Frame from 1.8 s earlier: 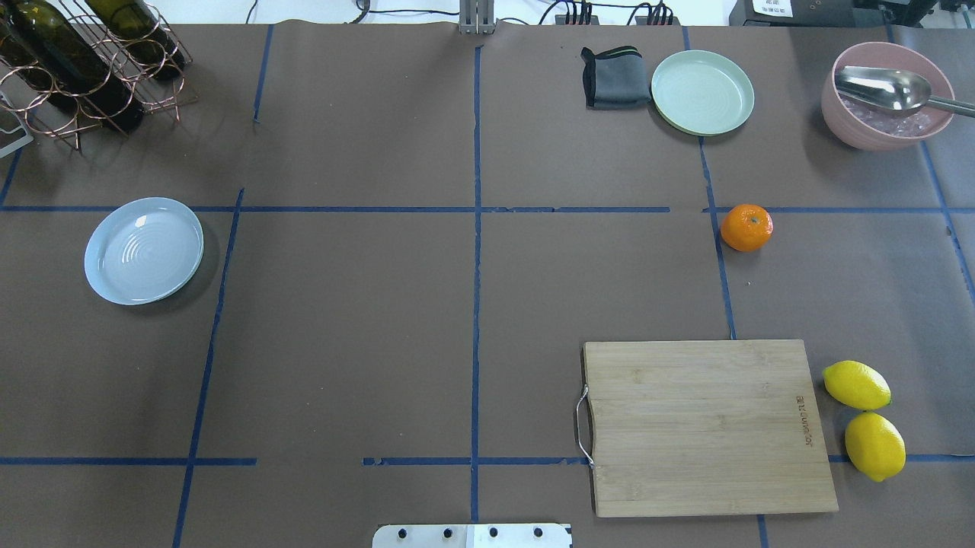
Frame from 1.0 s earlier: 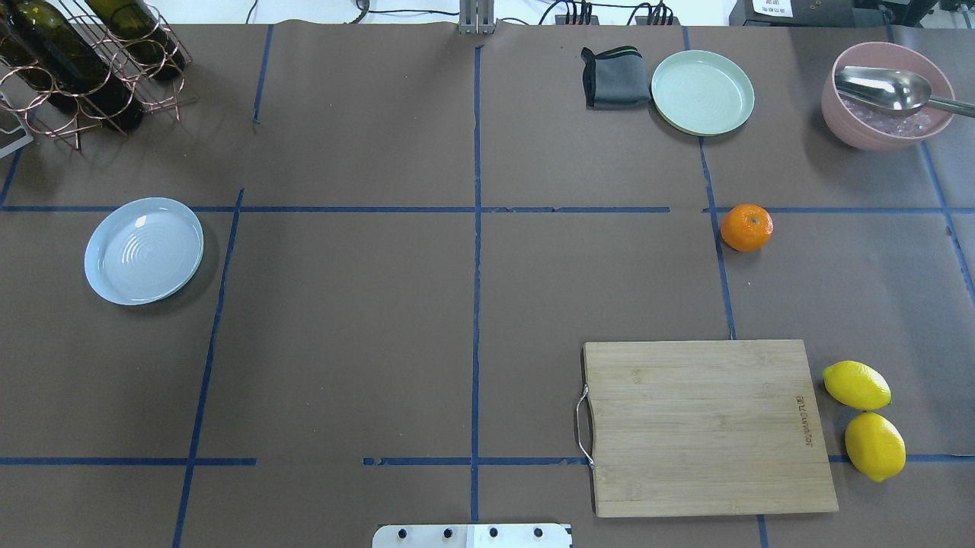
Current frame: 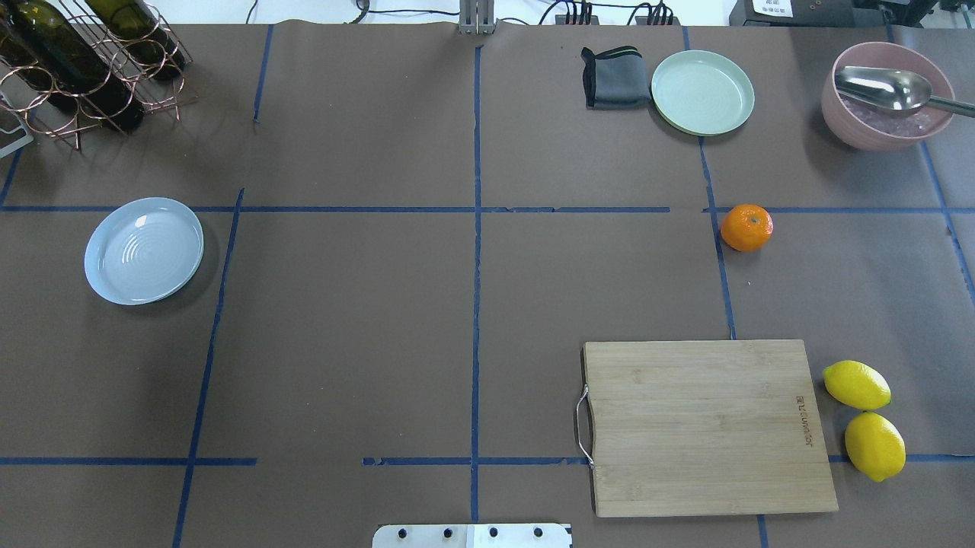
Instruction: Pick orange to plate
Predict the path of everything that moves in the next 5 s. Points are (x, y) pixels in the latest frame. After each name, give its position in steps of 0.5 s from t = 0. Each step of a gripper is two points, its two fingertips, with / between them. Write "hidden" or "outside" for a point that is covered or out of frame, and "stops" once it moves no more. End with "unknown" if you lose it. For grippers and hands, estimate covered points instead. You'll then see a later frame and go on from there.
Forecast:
light blue plate: (143, 251) (143, 251) (143, 251) (143, 251) (143, 251) (143, 251) (145, 251) (155, 250) (159, 250) stops
robot's left gripper: outside outside/(37, 215) (42, 241)/(92, 236) (65, 242)/(110, 237) (74, 244)/(116, 240) (80, 248)/(119, 244) (85, 249)/(119, 245) (97, 248)/(111, 247) (100, 250)/(107, 249) (96, 251)/(116, 249) (105, 253)/(123, 251)

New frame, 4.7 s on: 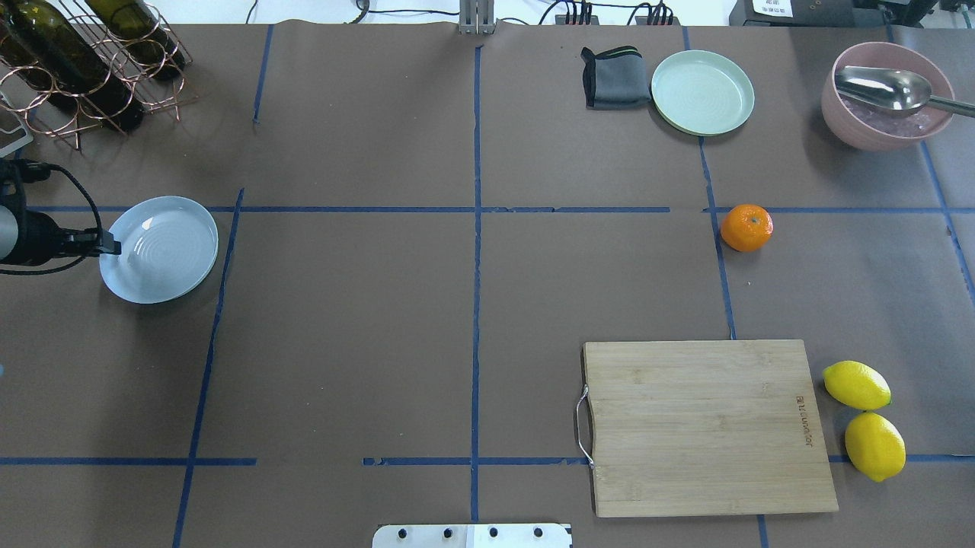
light blue plate: (158, 250) (168, 244) (179, 239) (281, 235) (417, 233) (494, 239) (483, 244) (474, 245) stops
robot's left gripper: (98, 250)/(119, 248) (108, 253)/(124, 252) (120, 248)/(122, 247) (195, 180)/(196, 180) (380, 228)/(381, 227) (440, 259)/(441, 258) (429, 260)/(430, 260) (400, 247)/(430, 231) (358, 231)/(414, 208) (332, 212)/(389, 194) (330, 211)/(387, 192)
robot's right gripper: outside outside outside outside outside outside outside (917, 193)/outside (810, 210)/(868, 213) (751, 217)/(807, 217) (727, 226)/(781, 223)

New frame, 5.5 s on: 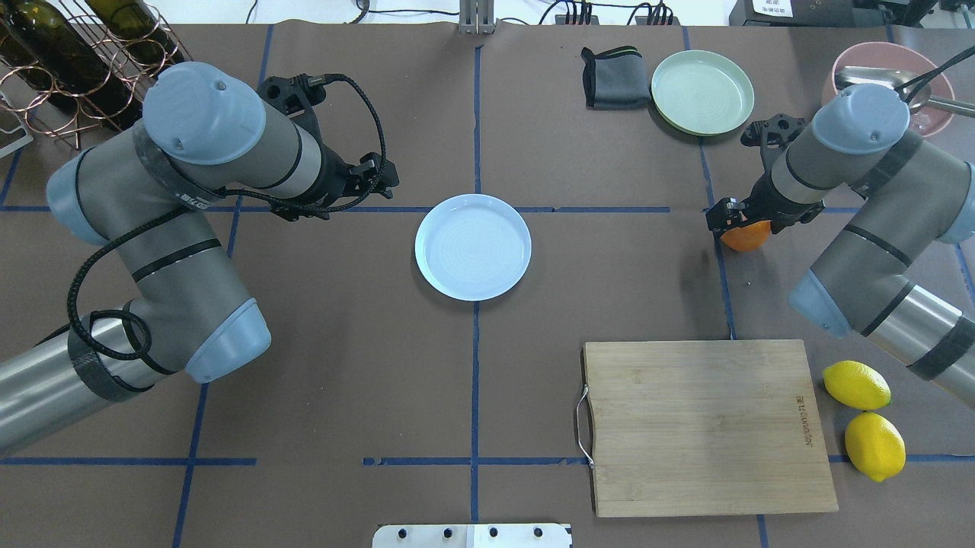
orange: (746, 228) (746, 228) (745, 222) (673, 188) (547, 203) (480, 220) (472, 230) (469, 239) stops
robot's left gripper: (329, 211)/(387, 192) (328, 211)/(385, 193) (325, 210)/(383, 191) (274, 164)/(336, 154) (168, 124)/(233, 132) (130, 114)/(195, 125) (129, 114)/(193, 125) (110, 124)/(173, 138) outside/(55, 103) outside outside
robot's right gripper: (716, 235)/(770, 231) (716, 236)/(768, 232) (721, 228)/(764, 224) (660, 189)/(703, 191) (518, 202)/(562, 213) (454, 226)/(497, 235) (454, 220)/(508, 232) (558, 185)/(622, 192) (746, 165)/(817, 154) (939, 174)/outside outside

